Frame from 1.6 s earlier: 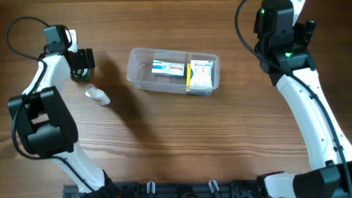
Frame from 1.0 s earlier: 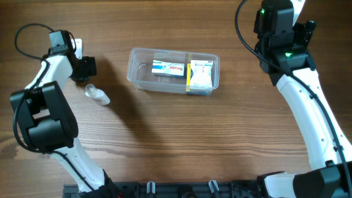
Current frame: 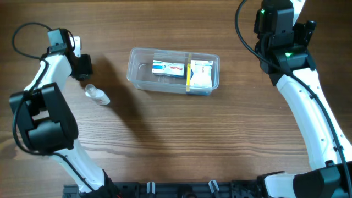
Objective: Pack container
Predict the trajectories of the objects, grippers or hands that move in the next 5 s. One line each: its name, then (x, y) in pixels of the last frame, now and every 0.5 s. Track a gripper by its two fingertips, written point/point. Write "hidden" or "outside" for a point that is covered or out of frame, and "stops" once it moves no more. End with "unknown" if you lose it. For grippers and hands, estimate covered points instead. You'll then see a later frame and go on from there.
small dark green box with white ring: (81, 73) (119, 58) (157, 43) (177, 47) hidden hidden (171, 79) (170, 81) (170, 82) stops
robot's left gripper: (74, 67)/(89, 65) (63, 27)/(79, 25) (145, 27)/(160, 32) (170, 49)/(183, 53) (167, 63)/(180, 64) (165, 72)/(178, 73) (163, 73)/(177, 74) (162, 72)/(179, 73) (163, 69)/(179, 70) (168, 70)/(179, 70) (167, 72)/(178, 73)

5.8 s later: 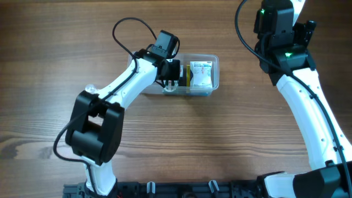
robot's left gripper: (168, 71)/(176, 72) (170, 70)/(172, 71) (170, 74)/(172, 75) (170, 75)/(173, 75) (171, 74)/(174, 74) (166, 67)/(178, 68) (90, 66)/(114, 60) (67, 92)/(93, 83) (79, 97)/(102, 89) (84, 97)/(105, 90) (87, 95)/(106, 88)

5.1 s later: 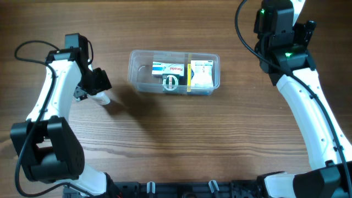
small white spray bottle: (98, 95) (98, 90) (98, 86) (98, 86) (99, 85) (100, 70) (124, 57) (145, 68) (144, 73) stops
robot's left gripper: (88, 96)/(107, 89) (97, 95)/(103, 92) (97, 89)/(103, 86) (95, 89)/(103, 85) (95, 81)/(100, 79) (93, 83)/(99, 81) (115, 48)/(122, 48) (143, 66)/(150, 67) (141, 70)/(147, 70) (142, 70)/(147, 70) (140, 67)/(146, 67)

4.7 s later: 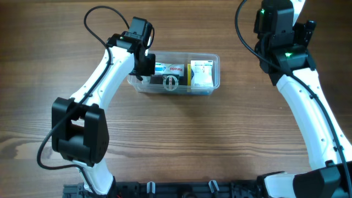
small white spray bottle: (144, 74) (144, 69) (144, 71) (142, 71) (140, 69) stops
robot's left gripper: (141, 70)/(147, 70) (141, 64)/(147, 65) (141, 66)/(147, 66) (132, 65)/(158, 67) (130, 58)/(157, 59) (93, 56)/(129, 55) (30, 114)/(76, 107) (20, 137)/(67, 129) (30, 151)/(72, 140) (53, 121)/(88, 112) (63, 105)/(95, 99)

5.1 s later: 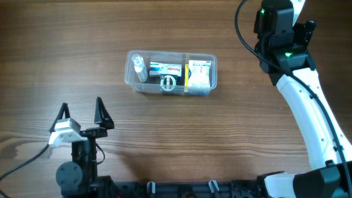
robot's left gripper: (65, 103)/(97, 98) (78, 104)/(107, 99) (83, 108)/(111, 103) stops
robot's right gripper: (272, 14)/(307, 22) (272, 14)/(307, 22) (272, 14)/(307, 22) (272, 14)/(307, 22) (272, 14)/(307, 22) (324, 8)/outside (286, 77)/(325, 85) (261, 93)/(294, 91) (254, 97)/(285, 95) (247, 102)/(275, 100) (247, 102)/(276, 100)

